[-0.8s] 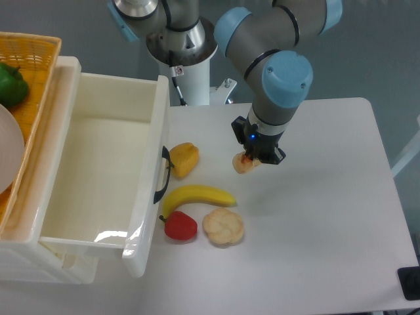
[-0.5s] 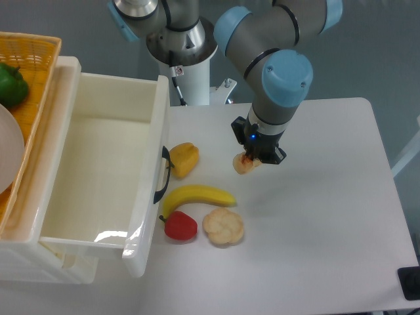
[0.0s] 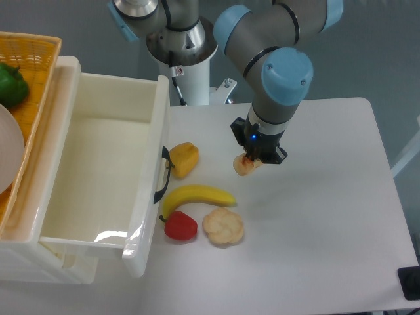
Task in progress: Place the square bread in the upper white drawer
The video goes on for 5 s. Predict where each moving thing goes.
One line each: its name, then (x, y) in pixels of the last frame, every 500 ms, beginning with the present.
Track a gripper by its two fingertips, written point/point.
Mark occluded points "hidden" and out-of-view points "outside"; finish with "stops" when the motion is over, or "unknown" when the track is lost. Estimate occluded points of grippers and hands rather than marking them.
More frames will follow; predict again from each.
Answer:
tan oblong bread: (248, 163) (246, 163) (243, 161) (236, 155) (224, 149) (207, 139) (182, 135) (150, 139) (135, 142) (134, 144) (127, 144)
gripper: (251, 157)/(251, 157) (250, 158)/(250, 158) (245, 153)/(245, 153) (238, 149)/(238, 149) (223, 145)/(223, 145) (206, 134)/(206, 134) (182, 126)/(182, 126) (145, 133)/(144, 132) (133, 139)/(121, 135) (138, 140)/(101, 126) (130, 141)/(92, 125)

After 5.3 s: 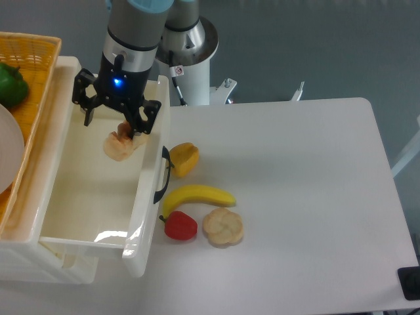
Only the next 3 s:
tan oblong bread: (124, 144) (125, 142) (117, 147) (118, 154) (131, 195) (114, 199) (104, 201)
gripper: (128, 140)/(90, 124) (131, 139)/(87, 120) (123, 144)/(79, 124) (124, 151)/(81, 131) (137, 150)/(94, 131) (146, 144)/(102, 126) (207, 135)/(162, 119)

